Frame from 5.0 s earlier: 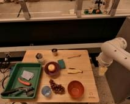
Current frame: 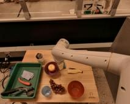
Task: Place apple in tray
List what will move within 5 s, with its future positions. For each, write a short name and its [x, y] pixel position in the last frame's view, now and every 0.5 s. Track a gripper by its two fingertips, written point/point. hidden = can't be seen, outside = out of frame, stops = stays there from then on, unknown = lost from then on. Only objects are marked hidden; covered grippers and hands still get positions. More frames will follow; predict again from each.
robot's right gripper: [60, 69]/[53, 57] [57, 69]/[49, 58] [56, 70]/[49, 59] [54, 69]/[49, 61] [53, 70]/[48, 62] [50, 66]/[49, 64] [51, 69]/[48, 64] [54, 70]/[45, 60] [54, 69]/[45, 60] [55, 70]/[46, 61] [55, 70]/[46, 61]

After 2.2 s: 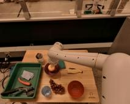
robot's right gripper: [52, 68]/[48, 63] [49, 66]/[49, 64] [52, 70]/[46, 63] [54, 69]/[45, 59] [54, 69]/[45, 60] [55, 70]/[46, 61] [55, 70]/[46, 61] [55, 71]/[46, 63] [54, 72]/[46, 64] [54, 72]/[47, 64] [55, 72]/[48, 64]

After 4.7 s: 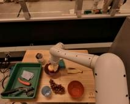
robot's right gripper: [55, 72]/[47, 64] [55, 72]/[48, 64] [55, 72]/[48, 64] [54, 71]/[47, 65] [53, 71]/[46, 64] [52, 68]/[44, 62] [54, 71]/[45, 62] [55, 72]/[46, 63] [55, 72]/[47, 63] [55, 71]/[47, 64] [54, 71]/[47, 65]

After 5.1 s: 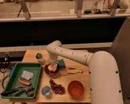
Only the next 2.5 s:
robot's right gripper: [54, 71]/[47, 65] [54, 72]/[47, 65] [54, 72]/[47, 66] [53, 70]/[50, 67] [52, 69]/[50, 67] [51, 67]/[50, 66]

